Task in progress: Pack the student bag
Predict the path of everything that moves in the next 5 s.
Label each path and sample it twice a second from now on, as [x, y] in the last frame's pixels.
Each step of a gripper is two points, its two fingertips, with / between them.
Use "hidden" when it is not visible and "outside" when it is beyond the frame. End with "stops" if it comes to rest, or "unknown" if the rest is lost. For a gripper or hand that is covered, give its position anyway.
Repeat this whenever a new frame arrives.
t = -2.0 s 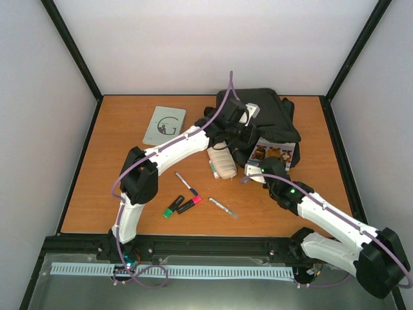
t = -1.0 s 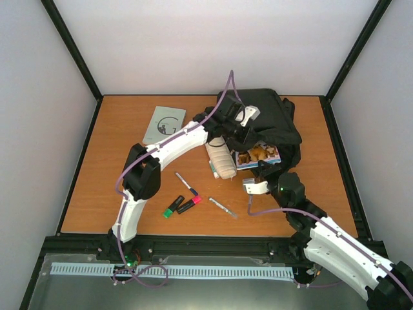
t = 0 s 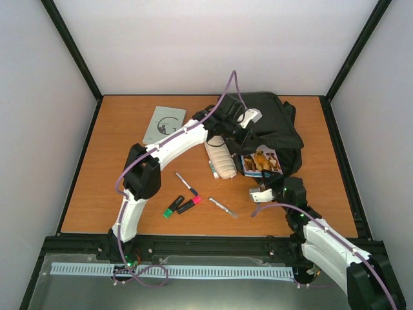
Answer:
picture book with dogs: [259, 154] [261, 146] [259, 138] [261, 141] [263, 143] [263, 143] hidden hidden [261, 136] hidden hidden
robot's left gripper: [258, 142]/[258, 142] [259, 143]/[259, 143] [258, 144]/[259, 144] [258, 145]/[258, 145] [258, 145]/[259, 146] [258, 146]/[259, 146] [258, 145]/[258, 145] [258, 145]/[258, 145] [257, 144]/[257, 144] [257, 151]/[258, 151] [248, 154]/[262, 160]
robot's right gripper: [265, 175]/[264, 170] [264, 163]/[264, 162] [266, 152]/[266, 152] [267, 162]/[267, 153] [269, 184]/[270, 174] [273, 174]/[273, 174] [276, 163]/[276, 163] [278, 155]/[278, 154] [270, 181]/[273, 173] [265, 160]/[285, 142] [269, 153]/[292, 141]

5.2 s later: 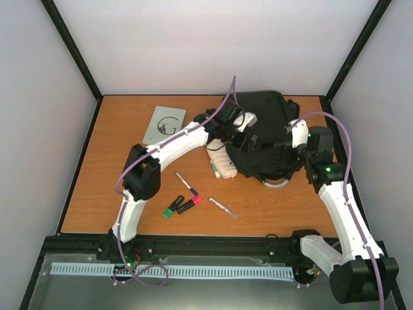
black backpack: [261, 136] [260, 136] [260, 136] [260, 136] [262, 137] [266, 140] [272, 148] [278, 155] stops
robot's left gripper: [242, 141]/[260, 149] [217, 123]/[239, 130] [198, 108]/[220, 112] [209, 113]/[229, 113] [224, 118]/[234, 117] [232, 123]/[239, 123] [238, 132]/[249, 132] [212, 109]/[231, 108] [151, 113]/[170, 107] [145, 114]/[163, 108] [148, 113]/[164, 106]
robot's right gripper: [275, 144]/[300, 136] [271, 151]/[294, 141] [273, 157]/[297, 148] [272, 158]/[291, 149] [271, 160]/[289, 151] [271, 160]/[288, 152] [270, 161]/[288, 153] [270, 161]/[288, 153] [269, 163]/[286, 154] [268, 164]/[285, 155] [267, 166]/[285, 157]

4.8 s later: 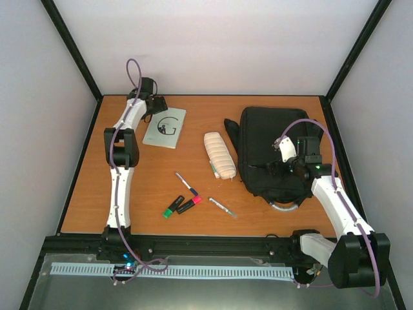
pale green book with letter G: [165, 127] [166, 128] [168, 141] [168, 156] [167, 166] [165, 176] [164, 175] [164, 170] [165, 169] stops
white marker with blue cap: [187, 184] [187, 184] [188, 185] [191, 188] [195, 192] [199, 196] stops
robot's left gripper: [147, 114]/[164, 107] [154, 111]/[171, 107] [162, 120]/[178, 117] [160, 141]/[175, 136] [147, 158]/[165, 151] [141, 177]/[160, 169] [144, 185]/[162, 176] [147, 181]/[164, 172] [146, 181]/[163, 170] [149, 172]/[163, 160] [153, 176]/[167, 165]
robot's right gripper: [267, 166]/[285, 157] [267, 167]/[284, 158] [265, 169]/[282, 160] [263, 169]/[280, 160] [247, 157]/[257, 150] [197, 165]/[203, 158] [181, 177]/[188, 173] [174, 159]/[178, 156] [177, 163]/[183, 160] stops

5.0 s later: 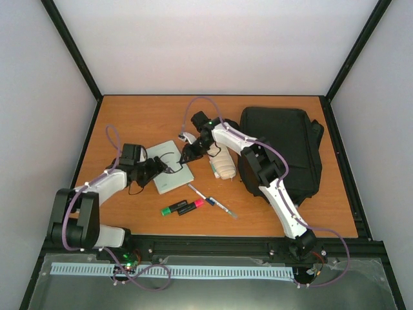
pale green book with letter G: [168, 167] [168, 165] [165, 163] [166, 162] [168, 154] [173, 134] [191, 118] [218, 107] [232, 102] [236, 103] [240, 104]
robot's left gripper: [154, 177]/[168, 166] [156, 171]/[167, 159] [159, 169]/[167, 158] [161, 167]/[165, 161] [160, 167]/[163, 164] [162, 145]/[165, 142] [188, 117]/[190, 115] [215, 110]/[216, 108] [226, 106]/[226, 104] [228, 108]/[229, 106] [229, 110]/[229, 108]
robot's right gripper: [180, 164]/[183, 163] [179, 164]/[183, 163] [179, 164]/[182, 163] [178, 164]/[182, 163] [178, 164]/[183, 163] [194, 127]/[202, 121] [252, 123]/[261, 123] [254, 126]/[257, 130] [252, 120]/[251, 127] stops

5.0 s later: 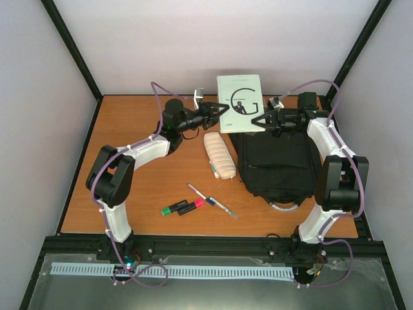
black backpack: [278, 155] [278, 155] [278, 155] [278, 155] [278, 155] [269, 150] [260, 146] stops
pale green book with letter G: [241, 104] [248, 112] [276, 123] [288, 132] [289, 139] [304, 134] [321, 130] [324, 144] [324, 154] [321, 156] [318, 154]
cream quilted pencil case: [220, 156] [220, 156] [220, 156] [220, 156] [220, 156] [216, 156] [211, 157] stops
white and green glue stick: [214, 169] [214, 169] [214, 169] [214, 169] [214, 169] [211, 170] [206, 172] [205, 172] [205, 172] hidden hidden
robot's left gripper: [229, 110]/[229, 108] [226, 122]/[231, 112] [223, 125]/[234, 119] [234, 138]/[246, 134] [242, 138]/[246, 136] [234, 139]/[235, 138] [218, 138]/[225, 134] [240, 140]/[251, 145] [254, 172]/[260, 185] [256, 174]/[260, 183] [260, 168]/[260, 168]
robot's right gripper: [252, 122]/[251, 125] [257, 128]/[257, 131] [283, 146]/[286, 145] [302, 151]/[306, 150] [300, 157]/[304, 156] [308, 150]/[312, 149] [326, 151]/[330, 151] [329, 167]/[333, 167] [332, 172]/[336, 172] [329, 174]/[333, 174] [325, 173]/[328, 174]

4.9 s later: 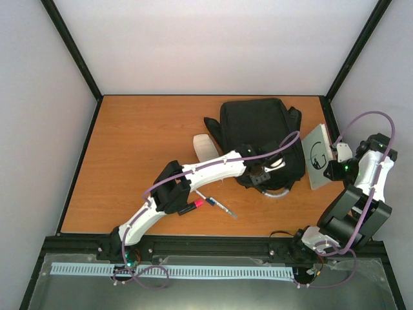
black backpack: [260, 145] [260, 139] [258, 133] [257, 127] stops
pale green book with letter G: [318, 157] [315, 149] [306, 144] [297, 139] [280, 146] [282, 160] [287, 160] [283, 160] [279, 154] [273, 150] [267, 146]
robot's left gripper: [259, 172]/[259, 172] [262, 150]/[262, 150] [259, 134]/[260, 134] [259, 128]/[259, 128] [257, 128]/[257, 128] [254, 117]/[254, 117] [254, 115]/[254, 115] [254, 121]/[255, 122] [254, 125]/[255, 125] [255, 126]/[256, 126] [255, 129]/[255, 129]
robot's right gripper: [325, 175]/[329, 175] [327, 159]/[331, 159] [326, 146]/[329, 146] [305, 161]/[308, 161] [289, 170]/[291, 170] [299, 173]/[302, 173] [299, 174]/[302, 174] [295, 173]/[297, 174] [292, 163]/[293, 165] [281, 160]/[282, 162] [276, 156]/[276, 158]

